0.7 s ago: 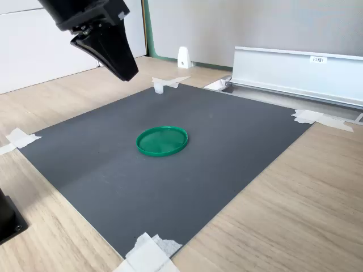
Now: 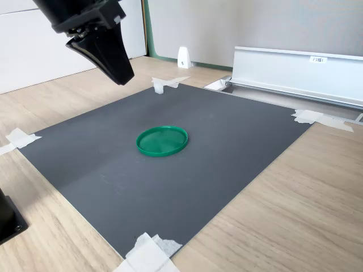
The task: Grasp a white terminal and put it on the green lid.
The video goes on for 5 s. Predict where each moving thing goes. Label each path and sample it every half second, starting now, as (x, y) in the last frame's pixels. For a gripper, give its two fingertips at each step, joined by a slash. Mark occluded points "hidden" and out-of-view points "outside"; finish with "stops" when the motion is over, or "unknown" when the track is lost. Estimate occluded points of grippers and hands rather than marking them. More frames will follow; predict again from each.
gripper: (127, 78)/(127, 78) (121, 71)/(121, 71) (123, 32)/(123, 32) (119, 35)/(119, 35) (160, 43)/(160, 43) (160, 23)/(160, 23) (140, 50)/(147, 49) (137, 55)/(163, 46) (141, 71)/(161, 60) (147, 90)/(167, 80) (152, 91)/(163, 86)

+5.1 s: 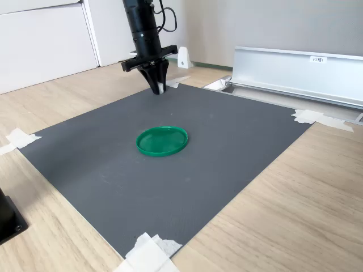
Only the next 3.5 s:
white terminal block: (159, 87) (155, 41) (153, 34) (155, 89) (157, 129) (163, 141) (169, 143) (169, 143)
gripper: (156, 90)/(162, 88) (150, 53)/(154, 51) (151, 30)/(156, 28) (149, 104)/(154, 102) (157, 131)/(162, 128) (148, 142)/(178, 128) (153, 9)/(160, 6) outside

